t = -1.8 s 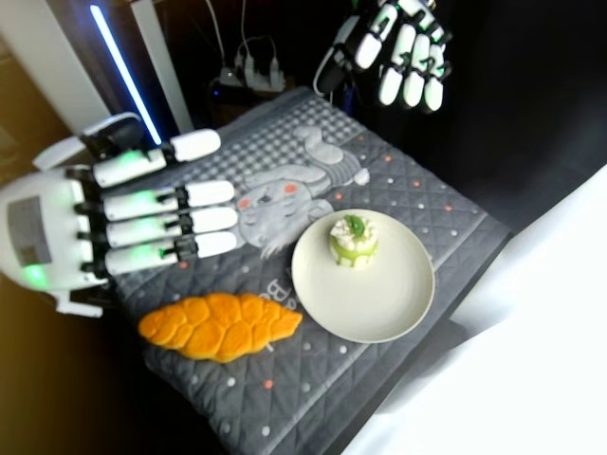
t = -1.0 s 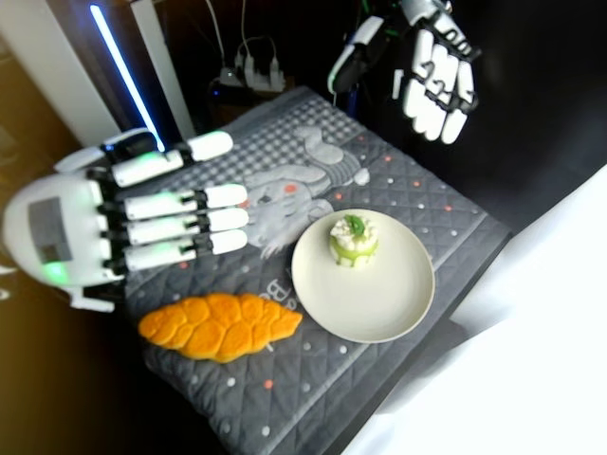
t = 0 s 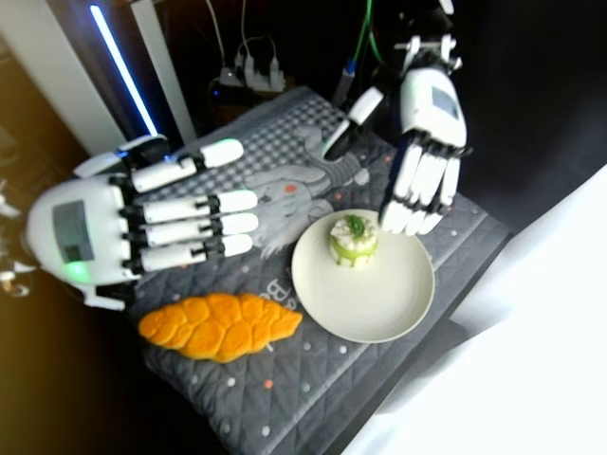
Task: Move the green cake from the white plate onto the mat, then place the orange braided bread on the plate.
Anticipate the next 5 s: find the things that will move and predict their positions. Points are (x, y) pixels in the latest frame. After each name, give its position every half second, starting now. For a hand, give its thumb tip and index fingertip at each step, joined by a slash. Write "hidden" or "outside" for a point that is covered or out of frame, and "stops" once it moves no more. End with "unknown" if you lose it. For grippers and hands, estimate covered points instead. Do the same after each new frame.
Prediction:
green cake: (354, 241) (354, 241) (354, 241) (354, 241) (354, 241) (354, 241) (353, 235) (356, 215) (355, 179) (336, 148) (326, 147)
left robot hand: (167, 142)/(242, 148) (167, 141)/(245, 147) (168, 140)/(249, 147) (174, 138)/(250, 148) (175, 143)/(253, 149) (177, 144)/(254, 149) (179, 144)/(254, 149) (179, 140)/(255, 150) (176, 129)/(256, 151) (171, 117)/(256, 147) (170, 114)/(255, 144)
right robot hand: (326, 157)/(386, 228) (322, 173)/(380, 246) (318, 188)/(375, 264) (318, 197)/(377, 271) (319, 201)/(376, 274) (316, 207)/(363, 275) (318, 212)/(358, 265) (330, 203)/(369, 237) (333, 166)/(368, 198) (319, 131)/(338, 165) (309, 129)/(325, 163)

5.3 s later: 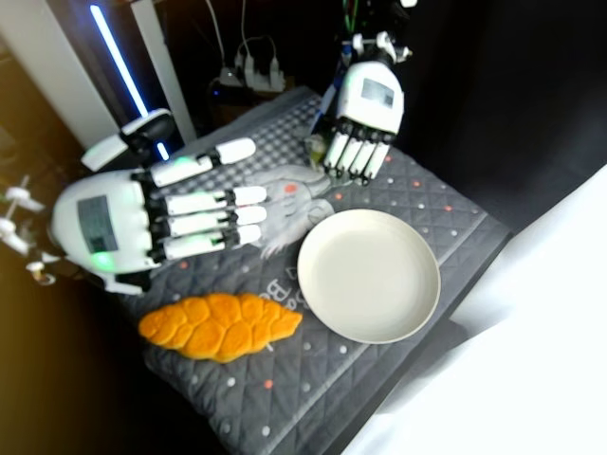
left robot hand: (171, 117)/(254, 146) (171, 117)/(255, 147) (172, 118)/(255, 148) (171, 132)/(250, 156) (167, 174)/(249, 201) (175, 212)/(265, 244) (198, 226)/(295, 255) (207, 240)/(298, 291) (210, 257)/(297, 319) (207, 281)/(294, 335) (202, 297)/(281, 332)
right robot hand: (309, 137)/(328, 171) (304, 132)/(325, 178) (298, 127)/(322, 184) (300, 107)/(339, 159) (307, 103)/(359, 143) (317, 102)/(375, 138) (322, 93)/(389, 118) (321, 93)/(385, 118) (320, 91)/(385, 116) stops

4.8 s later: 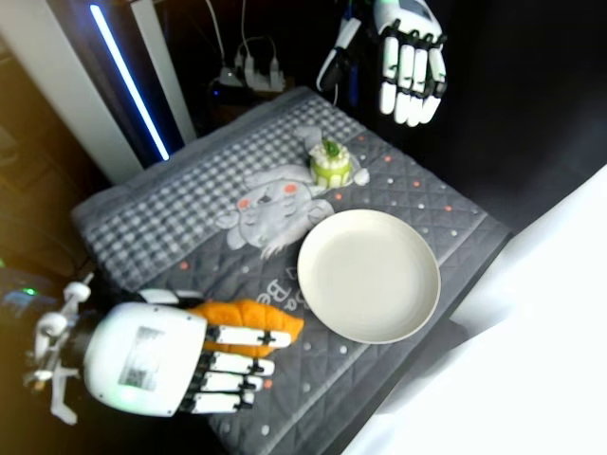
orange braided bread: (223, 332) (201, 313) (184, 280) (201, 231) (246, 207) (277, 207) hidden hidden hidden hidden (353, 234)
left robot hand: (204, 300)/(290, 339) (198, 293)/(266, 322) (190, 266)/(251, 289) (207, 215)/(270, 240) (256, 191)/(314, 217) (308, 202)/(363, 228) (343, 213)/(399, 241) (367, 206)/(424, 227) (370, 186)/(433, 197) (353, 164)/(425, 167) (335, 142)/(416, 137)
right robot hand: (320, 89)/(386, 113) (321, 90)/(387, 113) (322, 90)/(387, 115) (314, 93)/(375, 125) (300, 103)/(348, 141) (285, 109)/(317, 149) (270, 110)/(283, 147) (253, 109)/(249, 140) (246, 103)/(242, 134) (256, 94)/(262, 128) (265, 85)/(283, 123)

